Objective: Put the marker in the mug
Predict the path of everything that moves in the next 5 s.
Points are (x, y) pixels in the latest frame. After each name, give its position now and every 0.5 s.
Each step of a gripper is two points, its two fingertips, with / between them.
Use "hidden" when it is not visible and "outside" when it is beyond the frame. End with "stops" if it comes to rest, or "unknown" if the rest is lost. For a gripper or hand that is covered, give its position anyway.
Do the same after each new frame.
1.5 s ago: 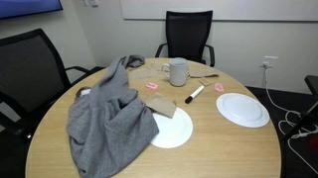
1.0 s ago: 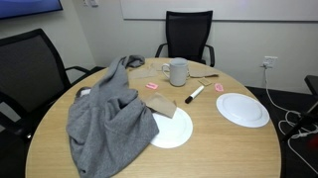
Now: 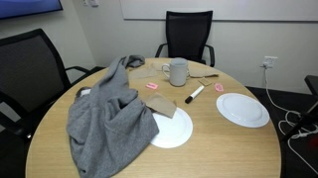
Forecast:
gripper: outside (212, 20)/(229, 24) (200, 42)/(218, 49) (201, 56)/(219, 62) (201, 57)/(219, 64) (198, 64)/(216, 72) (199, 74)/(218, 81) (196, 82)/(213, 91) (188, 84)/(205, 93) (185, 87)/(199, 95) (185, 91)/(197, 97)

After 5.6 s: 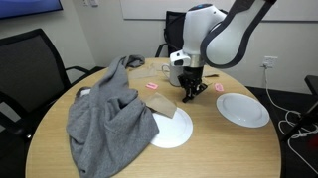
white marker with black cap: (193, 94) (191, 98) (185, 93) (183, 79) (183, 71) (176, 62) (164, 50) (162, 27) (164, 12) (158, 17) hidden
gripper: (189, 95)/(192, 97) (187, 100)/(191, 102) (178, 94)/(181, 97) (174, 81)/(177, 85) (173, 69)/(176, 72) (174, 71)/(176, 74) (155, 51)/(155, 54) (154, 22)/(152, 26) (158, 4)/(155, 8) (155, 11)/(150, 14) (156, 3)/(151, 5)

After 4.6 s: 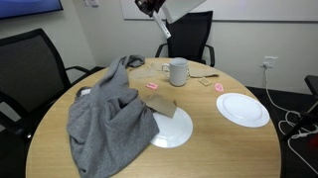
white marker with black cap: (157, 19) hidden hidden hidden hidden hidden hidden hidden hidden hidden (178, 69)
gripper: (154, 11)/(149, 14) (159, 1)/(154, 3) (173, 2)/(168, 3) (180, 9)/(175, 9) (185, 21)/(181, 21) (185, 33)/(181, 34) (179, 43)/(175, 44) (180, 50)/(174, 51) (183, 47)/(167, 50) (180, 28)/(159, 31) outside/(161, 2)

